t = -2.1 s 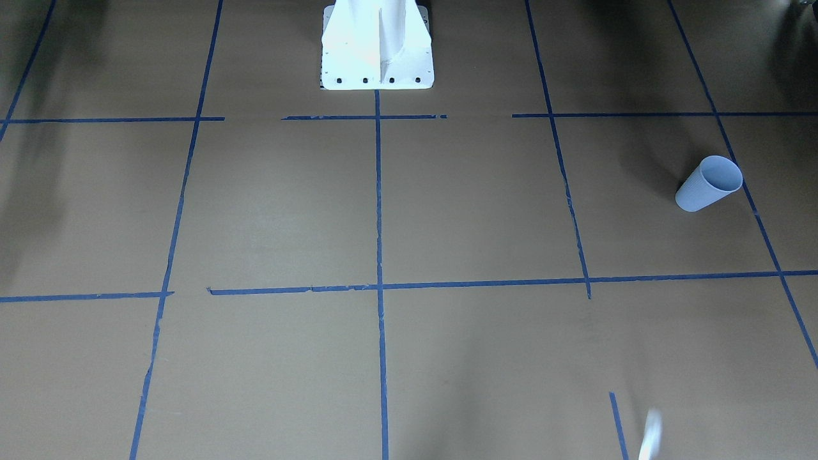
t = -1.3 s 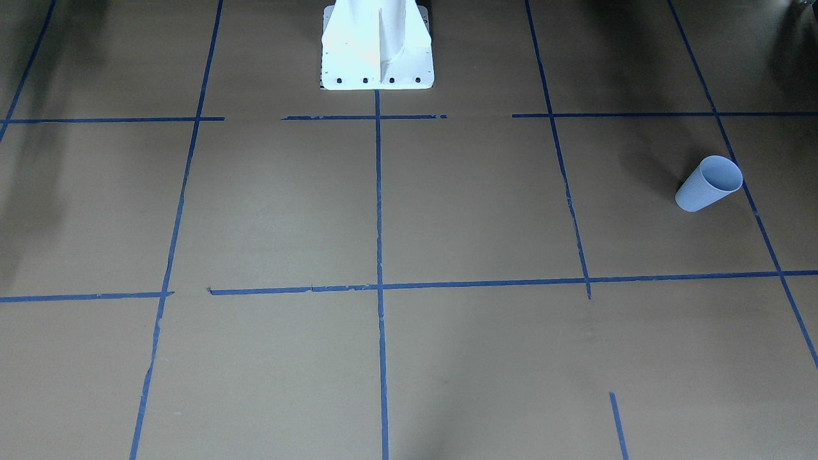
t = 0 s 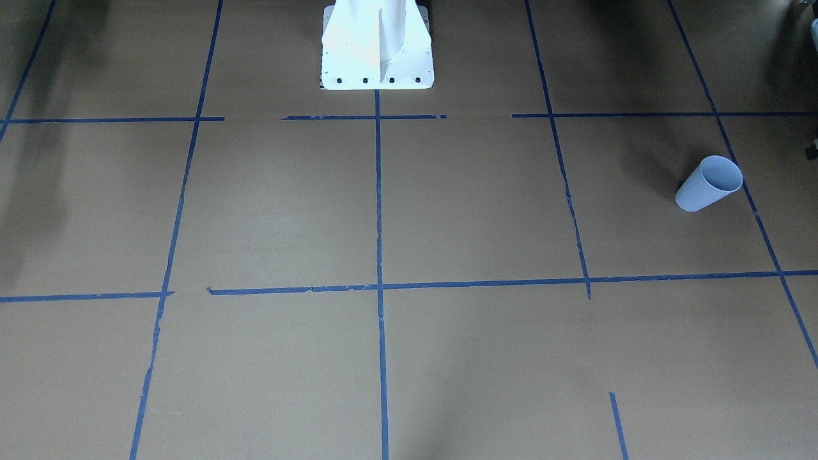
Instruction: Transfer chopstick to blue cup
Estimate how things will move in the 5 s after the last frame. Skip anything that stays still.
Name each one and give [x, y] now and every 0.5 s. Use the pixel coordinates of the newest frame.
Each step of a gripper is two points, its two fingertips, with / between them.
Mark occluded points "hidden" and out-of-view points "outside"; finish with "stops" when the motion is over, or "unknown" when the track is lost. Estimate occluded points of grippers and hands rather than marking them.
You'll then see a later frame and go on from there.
blue cup: [708, 183] [708, 183] [708, 183] [708, 183] [708, 183] [707, 183] [707, 181] [702, 181] [647, 180] [544, 176] [441, 172]
robot's left gripper: outside/[804, 162] [792, 180]/[749, 174] [759, 182]/[718, 177] [742, 186]/[708, 181] [726, 187]/[705, 184] [719, 188]/[705, 185] [717, 190]/[708, 189] [709, 192]/[707, 192] [664, 183]/[662, 183] [508, 151]/[505, 151] [415, 163]/[413, 163]

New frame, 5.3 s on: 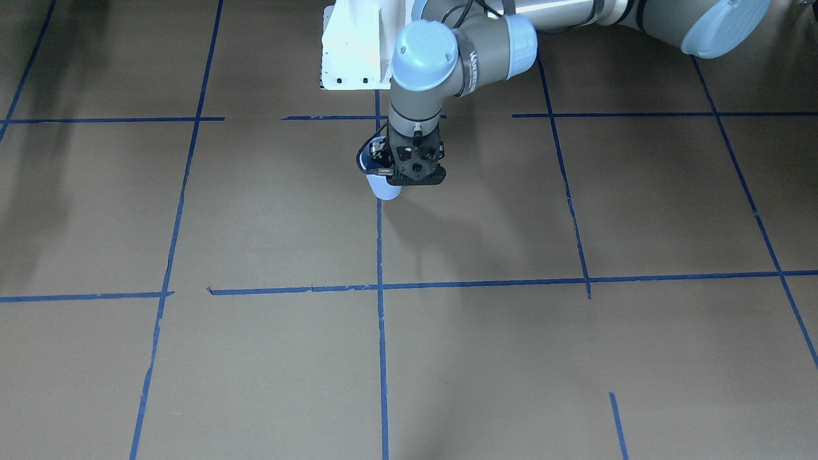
robot's left gripper: [401, 176]/[398, 176] [392, 183]/[389, 183] [389, 186]/[387, 186] [392, 186]/[384, 186] [409, 176]/[370, 175] [454, 135]/[405, 132] [535, 120]/[484, 114] [562, 122]/[512, 117] stops

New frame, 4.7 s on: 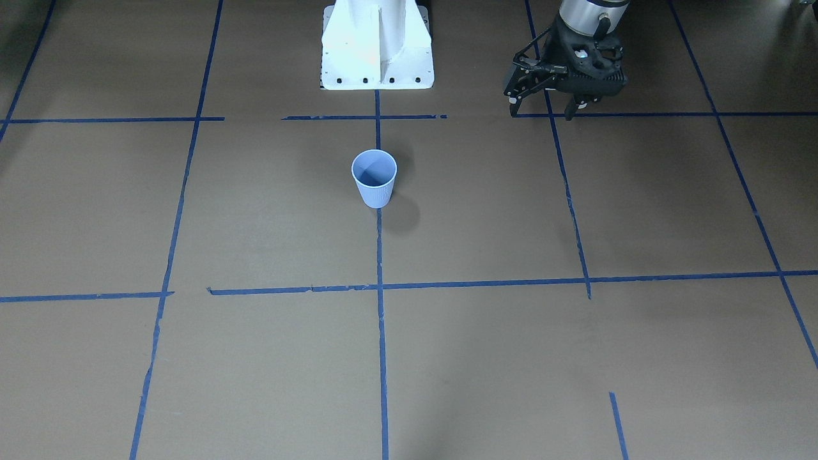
pink chopstick: hidden hidden hidden hidden hidden hidden hidden [173, 105] [302, 102] [333, 120] [350, 136]
robot's right gripper: outside outside outside outside outside outside outside [144, 63]/[142, 64] [290, 67]/[287, 67] [328, 77]/[325, 77] [345, 108]/[342, 108]

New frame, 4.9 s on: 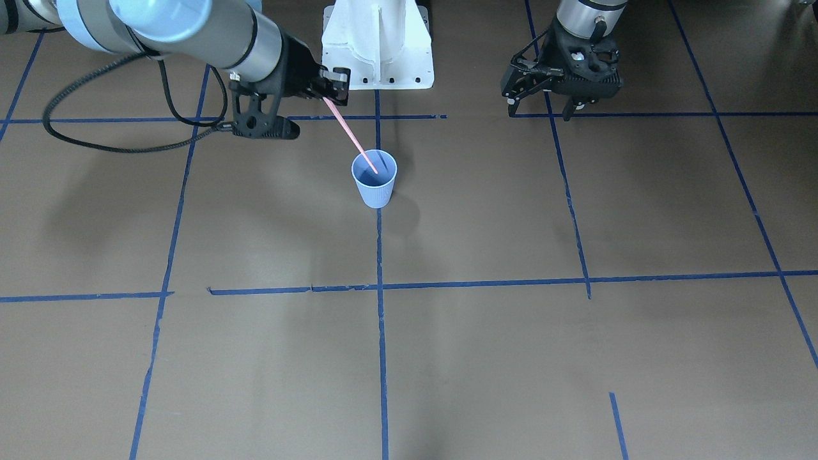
pink chopstick: [350, 134] [351, 142] [352, 150] stops
robot's left gripper: [560, 122]/[510, 118] [560, 122]/[509, 117] [568, 124]/[518, 119] [629, 140]/[576, 133] [716, 159]/[660, 148] outside/[775, 165] outside outside outside outside outside
robot's right gripper: [341, 101]/[338, 101] [353, 112]/[343, 111] [338, 98]/[295, 99] [170, 130]/[130, 128] [9, 159]/outside outside outside outside outside outside outside

